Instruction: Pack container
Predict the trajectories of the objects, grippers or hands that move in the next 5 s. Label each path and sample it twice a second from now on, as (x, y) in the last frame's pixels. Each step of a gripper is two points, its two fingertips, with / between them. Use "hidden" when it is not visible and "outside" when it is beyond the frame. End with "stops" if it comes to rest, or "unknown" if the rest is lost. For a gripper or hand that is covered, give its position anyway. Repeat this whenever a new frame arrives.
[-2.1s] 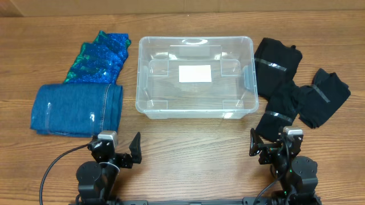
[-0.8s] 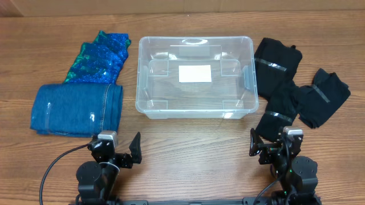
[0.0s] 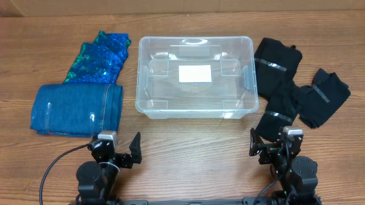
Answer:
folded blue jeans: (77, 109) (77, 109) (77, 109) (77, 109) (78, 109) (79, 94) (72, 39) (172, 57) (200, 79) (197, 86) (197, 86)
left gripper: (95, 136)/(139, 133) (74, 123)/(122, 122) (43, 104)/(96, 108) (31, 99)/(46, 109) (38, 113)/(42, 111) (49, 94)/(53, 92) (41, 45)/(46, 38) (145, 54)/(152, 45) (174, 61)/(191, 55) (150, 62)/(169, 59) (114, 63)/(123, 65)

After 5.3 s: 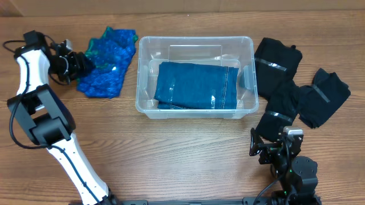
blue sequined garment: (107, 63) (110, 73) (173, 51) (179, 79) (174, 82) (170, 81) (168, 80) stops
narrow folded black garment: (280, 112) (280, 112) (280, 112) (280, 112) (280, 112) (280, 112) (280, 112) (280, 112) (279, 112) (277, 109) (254, 60)
left gripper: (90, 64)/(92, 68) (91, 68)/(94, 70) (161, 46)/(166, 42) (176, 72)/(184, 65) (171, 77)/(184, 70) (170, 78)/(185, 74) (104, 44)/(131, 39) (70, 30)/(102, 24) (67, 35)/(98, 29) (66, 38)/(96, 32) (66, 38)/(96, 32)
right gripper: (252, 129)/(285, 130) (252, 129)/(285, 130) (252, 129)/(285, 130) (252, 129)/(285, 130) (252, 129)/(285, 130) (252, 129)/(285, 130) (251, 126)/(279, 125) (258, 120)/(278, 115) (274, 111)/(282, 103) (285, 104)/(286, 96) (259, 69)/(260, 63)

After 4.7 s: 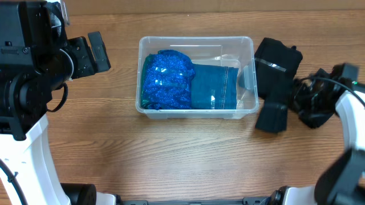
narrow folded black garment: (275, 105) (234, 65) (209, 80) stops
folded black garment: (321, 98) (321, 98) (321, 98) (321, 98) (319, 98) (303, 84) (246, 63) (205, 77) stops
large folded black garment: (277, 71) (277, 71) (277, 71) (277, 71) (277, 71) (277, 71) (277, 71) (277, 71) (277, 71) (276, 71) (269, 68)
right gripper: (288, 101)/(289, 96) (238, 70)/(239, 62) (267, 89)/(264, 71) (345, 107)/(338, 85) (335, 103)/(332, 93) (315, 84)/(315, 79) (253, 68)/(253, 61) (222, 73)/(221, 62) (281, 56)/(278, 39) (287, 73)/(285, 65) (278, 70)/(278, 66)

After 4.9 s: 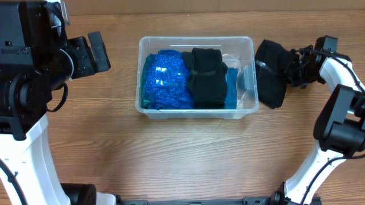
large folded black garment: (274, 73) (250, 50) (229, 70) stops
right gripper: (285, 74)/(285, 69) (251, 55)/(250, 50) (225, 68)/(225, 61) (226, 70)/(225, 59) (226, 72)/(225, 59) (249, 83)/(258, 64) (279, 92)/(320, 86) (262, 116)/(295, 113) (256, 122)/(288, 120) (251, 129)/(280, 127) (249, 132)/(277, 130)

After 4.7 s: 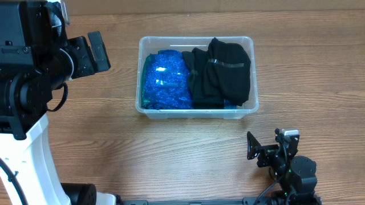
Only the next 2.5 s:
left gripper: (66, 38)/(96, 32) (64, 33)/(94, 27) (62, 28)/(92, 23) (72, 61)/(103, 56) (82, 93)/(114, 89) (92, 126)/(125, 122)

